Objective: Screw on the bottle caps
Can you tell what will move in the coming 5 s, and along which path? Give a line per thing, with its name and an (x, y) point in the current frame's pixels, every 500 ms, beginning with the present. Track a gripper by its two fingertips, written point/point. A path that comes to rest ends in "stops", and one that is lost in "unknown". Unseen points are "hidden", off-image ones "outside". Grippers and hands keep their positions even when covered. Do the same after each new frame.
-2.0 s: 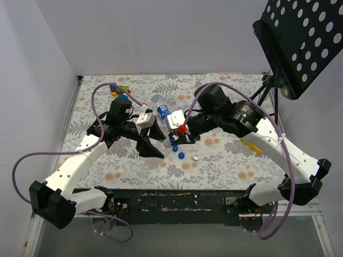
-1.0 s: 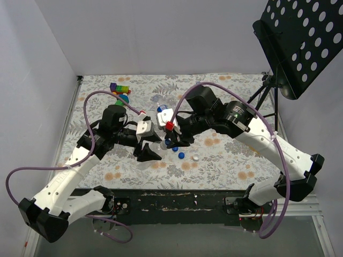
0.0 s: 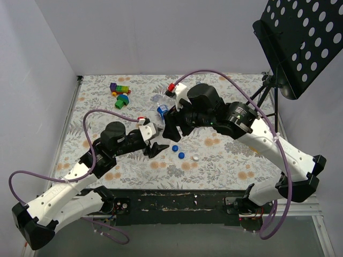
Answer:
clear unlabelled bottle: (160, 143) (165, 148) (167, 150) (165, 149) (163, 143) (165, 148) (167, 151) (164, 145) (164, 143) (167, 148) (166, 148)
blue and white cap: hidden (176, 143) (176, 143) (175, 141) hidden (178, 146) (178, 146) hidden (173, 132) (177, 141) hidden
robot's left gripper: (163, 131)/(169, 145) (170, 142)/(172, 156) (173, 143)/(174, 158) (170, 139)/(173, 154) (164, 130)/(170, 143) (172, 141)/(174, 155) (175, 146)/(174, 161) (169, 137)/(172, 151) (166, 129)/(172, 142) (175, 142)/(176, 156) (176, 143)/(176, 157)
robot's right gripper: (163, 135)/(173, 124) (176, 149)/(176, 132) (177, 151)/(175, 139) (174, 140)/(175, 139) (165, 137)/(174, 125) (181, 151)/(179, 133) (178, 152)/(175, 143) (173, 139)/(173, 137) (166, 136)/(173, 123) (179, 151)/(176, 135) (176, 149)/(175, 142)

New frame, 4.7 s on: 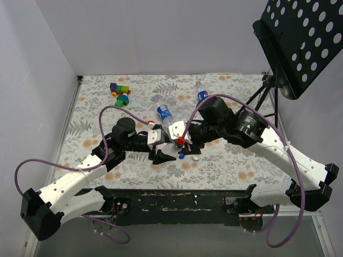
clear unlabelled bottle: (168, 151) (166, 146) (164, 141) (170, 152) (169, 154) (165, 145) (166, 146) (168, 152) (167, 154) (164, 147) (161, 140)
robot's left gripper: (176, 144)/(176, 158) (172, 137)/(175, 151) (167, 131)/(172, 144) (177, 145)/(177, 159) (178, 148)/(176, 162) (166, 134)/(171, 147) (170, 137)/(174, 150) (175, 147)/(174, 160) (176, 148)/(174, 162) (167, 141)/(170, 153) (163, 128)/(169, 140)
robot's right gripper: (178, 152)/(174, 139) (173, 141)/(174, 134) (168, 133)/(176, 123) (182, 151)/(180, 132) (180, 153)/(178, 146) (170, 137)/(174, 133) (177, 138)/(182, 124) (180, 154)/(178, 141) (176, 150)/(175, 146) (170, 140)/(172, 137) (168, 125)/(172, 124)

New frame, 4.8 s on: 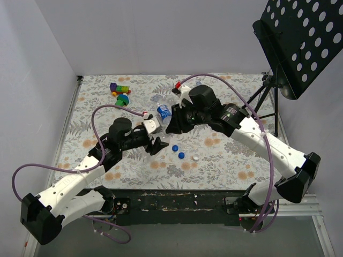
clear unlabelled bottle: (161, 141) (161, 139) (163, 137) (160, 126) (129, 108) (124, 103) (123, 102) (124, 104) stops
blue and white cap: hidden hidden hidden hidden (128, 93) (120, 88) (120, 88) (121, 91) stops
robot's left gripper: (162, 131)/(168, 143) (165, 129)/(172, 140) (161, 124)/(171, 134) (153, 116)/(165, 122) (125, 100)/(138, 99) (117, 94)/(128, 93) (117, 95)/(128, 94) (118, 96)/(129, 96) (113, 102)/(131, 102) (103, 100)/(120, 93) (104, 121)/(121, 113)
robot's right gripper: (168, 129)/(171, 128) (170, 125)/(173, 124) (168, 121)/(171, 119) (167, 116)/(177, 111) (197, 131)/(212, 122) (199, 136)/(213, 124) (200, 137)/(214, 125) (202, 138)/(216, 126) (203, 140)/(217, 127) (194, 138)/(208, 126) (175, 130)/(189, 122)

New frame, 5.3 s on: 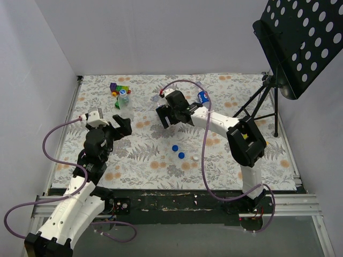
Pepsi bottle with blue label: (164, 112) (168, 116) (171, 120) (175, 122) (175, 120) (173, 122) (170, 125) (168, 128) (167, 128) (165, 129) (159, 131)
robot's left gripper: (110, 123)/(128, 118) (114, 124)/(132, 121) (125, 122)/(141, 120) (150, 115)/(159, 116) (168, 118)/(177, 123) (171, 115)/(179, 120) (171, 115)/(178, 118) (167, 114)/(176, 115) (167, 114)/(174, 115) (164, 114)/(172, 115) (155, 115)/(166, 121)
robot's right gripper: (164, 123)/(178, 116) (165, 126)/(173, 122) (172, 133)/(180, 129) (176, 141)/(181, 136) (175, 140)/(179, 135) (172, 143)/(176, 138) (170, 146)/(175, 139) (169, 148)/(174, 142) (168, 148)/(174, 141) (167, 148)/(173, 141) (173, 151)/(184, 142)

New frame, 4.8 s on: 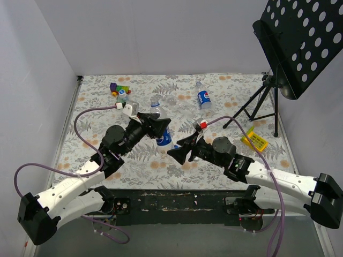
Pepsi bottle with blue label: (161, 128) (154, 137) (147, 147) (142, 146) (140, 144) (141, 145) (150, 146) (163, 144) (165, 145) (165, 148) (165, 150)
blue cap: (175, 148) (175, 148) (175, 148) (175, 148) (175, 148) (175, 149) hidden (185, 130) (183, 135) (180, 139) (176, 142)
robot's left gripper: (160, 114)/(169, 118) (158, 129)/(166, 140) (150, 142)/(157, 154) (143, 135)/(152, 146) (141, 133)/(151, 144) (142, 134)/(151, 144) (153, 139)/(160, 152) (170, 137)/(173, 151) (173, 140)/(174, 154) (174, 141)/(174, 155) (174, 144)/(174, 158)
robot's right gripper: (168, 150)/(177, 141) (174, 146)/(189, 137) (182, 144)/(195, 137) (173, 148)/(182, 141) (171, 149)/(178, 145) (173, 150)/(177, 147) (175, 136)/(179, 132) (185, 133)/(188, 127) (182, 141)/(183, 134) (179, 143)/(180, 137) (178, 145)/(178, 139)

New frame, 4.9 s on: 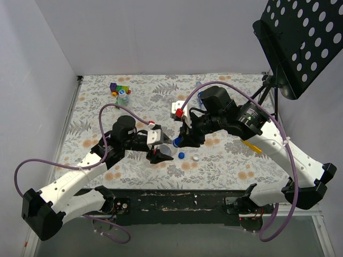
Pepsi bottle with blue label: (165, 149) (161, 152) (158, 154) (158, 152) (158, 148) (157, 144) (157, 141) (155, 137) (155, 131) (162, 142) (164, 148)
blue cap: (176, 142) (174, 142) (172, 142) (169, 141) (166, 139) (163, 135) (162, 131) (159, 125) (160, 117) (170, 129) (172, 137)
robot's left gripper: (174, 144)/(174, 158) (173, 146)/(171, 159) (170, 146)/(169, 159) (168, 144)/(169, 158) (165, 139)/(169, 152) (161, 133)/(167, 145) (160, 130)/(167, 141) (156, 127)/(164, 137) (156, 118)/(165, 128) (172, 136)/(174, 149) (174, 141)/(174, 155)
robot's right gripper: (178, 145)/(178, 138) (175, 146)/(174, 139) (173, 145)/(172, 139) (170, 145)/(169, 139) (166, 141)/(168, 136) (162, 137)/(165, 133) (162, 132)/(165, 128) (158, 127)/(162, 124) (167, 125)/(174, 117) (176, 137)/(175, 124) (176, 141)/(172, 130)

